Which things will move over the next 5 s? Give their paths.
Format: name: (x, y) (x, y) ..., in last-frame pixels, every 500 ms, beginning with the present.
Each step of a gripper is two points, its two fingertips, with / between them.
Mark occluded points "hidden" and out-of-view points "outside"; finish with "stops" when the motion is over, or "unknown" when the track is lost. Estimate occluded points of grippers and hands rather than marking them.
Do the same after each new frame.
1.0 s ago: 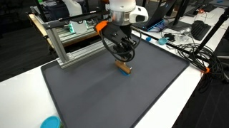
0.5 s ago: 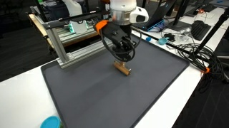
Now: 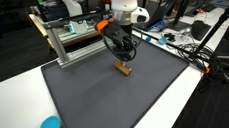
wooden roller: (122, 66) (123, 66) (123, 67) (123, 67) (123, 67) (124, 66) (125, 66) (126, 65) (127, 64) (128, 61) (131, 56)
gripper: (125, 56)/(119, 52) (125, 56)/(119, 52) (126, 56)/(120, 52) (126, 57)/(120, 52) (126, 56)/(120, 52) (127, 57)/(121, 53) (127, 57)/(121, 53) (128, 56)/(122, 52) (129, 55)/(123, 52) (131, 54)/(124, 51) (136, 49)/(130, 46)

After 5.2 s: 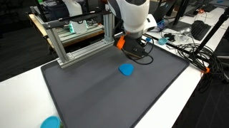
wooden roller: (132, 54) (133, 56) (135, 49) (130, 36) (123, 33) (121, 30) (117, 28) (112, 27) (109, 28) (104, 26) (100, 26)
gripper: (137, 49)/(130, 46) (134, 48)/(128, 45) (139, 37)/(133, 35) (132, 17)/(128, 15) (124, 14)/(121, 12) (121, 12)/(122, 10) (115, 7)/(119, 6) (109, 8)/(115, 7) (106, 11)/(111, 9) (100, 9)/(105, 8) (96, 9)/(102, 8)

